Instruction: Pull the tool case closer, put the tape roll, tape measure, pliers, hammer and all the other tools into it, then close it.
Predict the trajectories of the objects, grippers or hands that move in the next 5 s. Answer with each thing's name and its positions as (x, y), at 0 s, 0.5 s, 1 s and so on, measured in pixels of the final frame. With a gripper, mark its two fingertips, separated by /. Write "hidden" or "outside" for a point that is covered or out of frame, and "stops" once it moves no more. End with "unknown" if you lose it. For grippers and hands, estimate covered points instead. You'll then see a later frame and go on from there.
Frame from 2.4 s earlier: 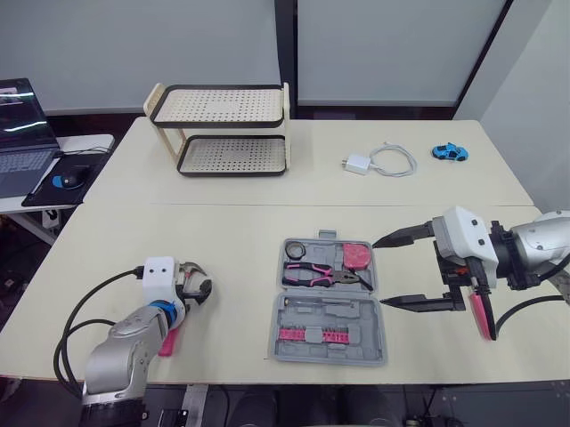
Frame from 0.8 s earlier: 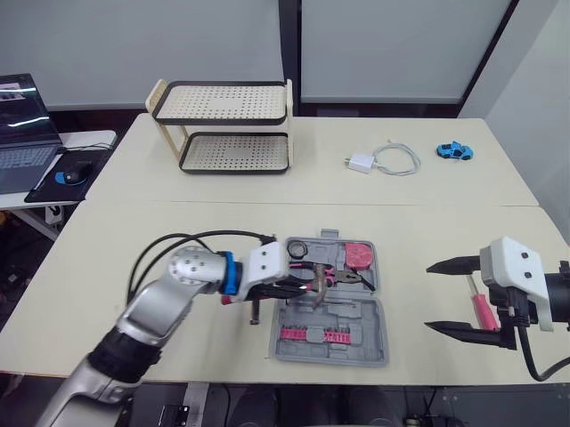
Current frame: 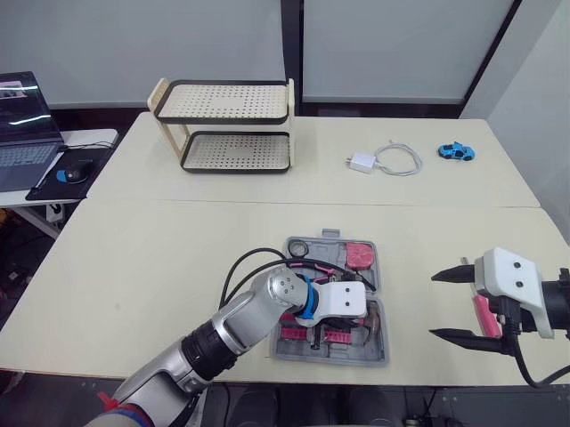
left gripper: (357, 318)/(357, 326) (360, 319)/(360, 326) (361, 317)/(362, 328) (349, 315)/(350, 324) (338, 314)/(338, 320) (330, 310)/(330, 314) (328, 301)/(328, 306) (326, 293)/(326, 297) (229, 288)/(238, 311) (152, 282)/(167, 320) (152, 272)/(168, 309)
right gripper: (431, 278)/(428, 331) (431, 279)/(428, 332) (431, 279)/(428, 332) (428, 278)/(425, 330) (425, 277)/(421, 329) (423, 275)/(418, 327) (421, 272)/(416, 325) (420, 269)/(414, 322) (496, 274)/(488, 324) (558, 278)/(550, 325) (565, 275)/(559, 323)

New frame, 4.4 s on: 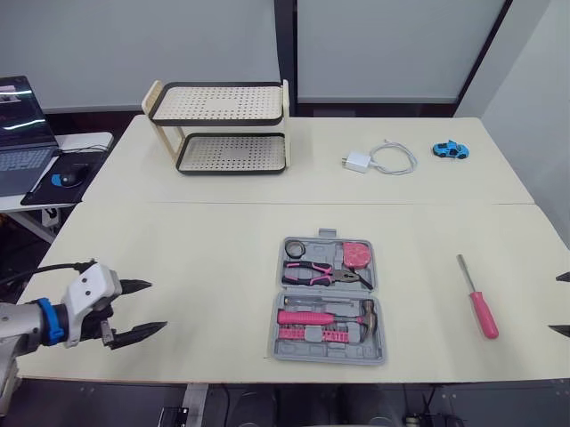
pink-handled screwdriver: (479, 300) (479, 300) (479, 300) (479, 300) (479, 300) (479, 300) (479, 300) (479, 299) (476, 299) (461, 301) (416, 297)
left gripper: (152, 285)/(167, 323) (151, 271)/(167, 309) (152, 274)/(168, 311) (168, 270)/(183, 310) (198, 270)/(206, 314) (229, 268)/(234, 317) (263, 266)/(264, 318) (280, 264)/(279, 317) (283, 262)/(282, 315) (278, 267)/(277, 320) (270, 275)/(268, 328)
right gripper: (556, 278)/(548, 326) (565, 276)/(558, 323) (567, 274)/(559, 321) (567, 274)/(550, 318) (558, 268)/(540, 312) (531, 273)/(508, 306) (492, 284)/(461, 299) (486, 291)/(458, 298) (481, 293)/(455, 297) (461, 294)/(452, 298) (417, 293)/(407, 295)

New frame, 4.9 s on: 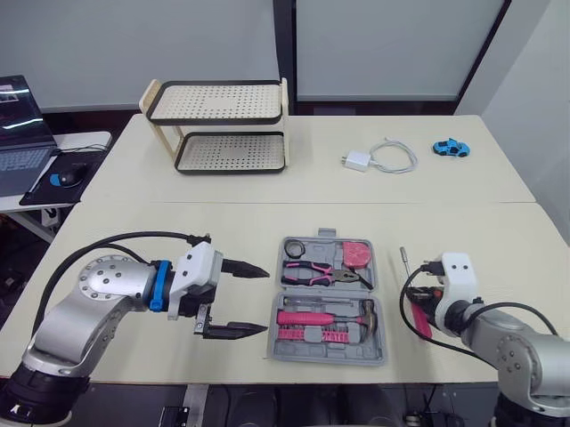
pink-handled screwdriver: (416, 296) (414, 301) (413, 305) (413, 305) (413, 305) (413, 305) (413, 305) (413, 305) (443, 307) (453, 307) (438, 300)
right gripper: (418, 292)/(408, 294) (416, 296)/(406, 299) (418, 297)/(403, 299) (433, 286)/(396, 284) (427, 280)/(421, 297) (421, 274)/(446, 310) (404, 289)/(436, 306) (399, 300)/(424, 304) (435, 302)/(449, 308) (453, 302)/(451, 312) (440, 295)/(432, 303)

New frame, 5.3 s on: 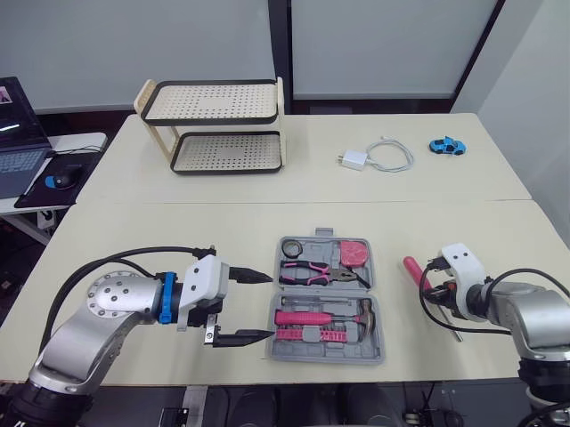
pink-handled screwdriver: (431, 296) (429, 295) (427, 295) (426, 294) (427, 294) (431, 293) (433, 292) (418, 309) (370, 340) (336, 348) (324, 349)
left gripper: (273, 280)/(275, 333) (266, 279)/(269, 330) (259, 277)/(263, 328) (256, 275)/(260, 325) (257, 272)/(261, 322) (259, 271)/(263, 321) (259, 272)/(263, 321) (249, 286)/(250, 337) (239, 306)/(236, 360) (242, 314)/(237, 369) (241, 319)/(236, 374)
right gripper: (434, 291)/(424, 295) (440, 286)/(425, 299) (447, 282)/(426, 302) (448, 283)/(422, 300) (443, 286)/(417, 294) (434, 286)/(423, 291) (434, 285)/(424, 290) (418, 302)/(410, 310) (366, 335)/(363, 345) (331, 343)/(330, 352) (320, 345)/(319, 354)

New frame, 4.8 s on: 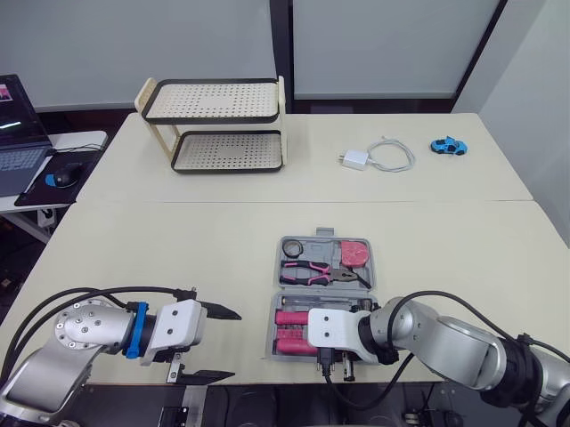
pink-handled hammer: (328, 319) (328, 319) (328, 319) (328, 319) (328, 319) (328, 319) (328, 319) (328, 320) (326, 322) (325, 331) (325, 337)
pink-handled screwdriver: (326, 349) (322, 350) (322, 350) (322, 350) (322, 350) (322, 350) (322, 350) (322, 350) (322, 353) (322, 364) (322, 371)
grey tool case: (328, 301) (328, 301) (328, 301) (328, 301) (328, 301) (328, 301) (328, 301) (328, 301) (326, 303) (325, 311) (325, 317)
left gripper: (241, 318)/(236, 374) (241, 319)/(235, 375) (242, 316)/(236, 371) (242, 316)/(237, 371) (242, 317)/(235, 372) (234, 295)/(237, 337) (248, 286)/(251, 298) (275, 290)/(275, 293) (281, 292)/(280, 294) (282, 300)/(281, 302) (279, 307)/(278, 310)
right gripper: (322, 344)/(321, 353) (318, 345)/(317, 354) (309, 342)/(308, 347) (316, 342)/(316, 348) (316, 346)/(316, 351) (337, 318)/(337, 322) (406, 299)/(406, 302) (380, 290)/(380, 292) (371, 292)/(371, 294) (367, 300)/(367, 303) (373, 306)/(373, 308)

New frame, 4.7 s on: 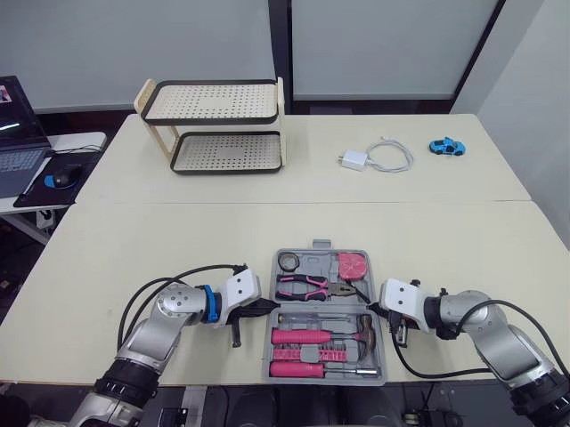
left gripper: (281, 304)/(280, 307) (278, 308)/(277, 311) (275, 313)/(275, 316) (277, 319)/(277, 323) (293, 337)/(293, 341) (308, 352)/(307, 356) (314, 354)/(313, 358) (317, 355)/(316, 359) (320, 356)/(319, 360) (317, 358)/(316, 362) (315, 358)/(314, 362)
right gripper: (367, 305)/(367, 308) (376, 306)/(376, 308) (386, 306)/(386, 309) (394, 307)/(394, 309) (393, 305)/(393, 308) (393, 304)/(393, 308) (396, 295)/(391, 302) (396, 269)/(378, 282) (368, 266)/(356, 267) (353, 267)/(343, 262) (347, 266)/(337, 260)

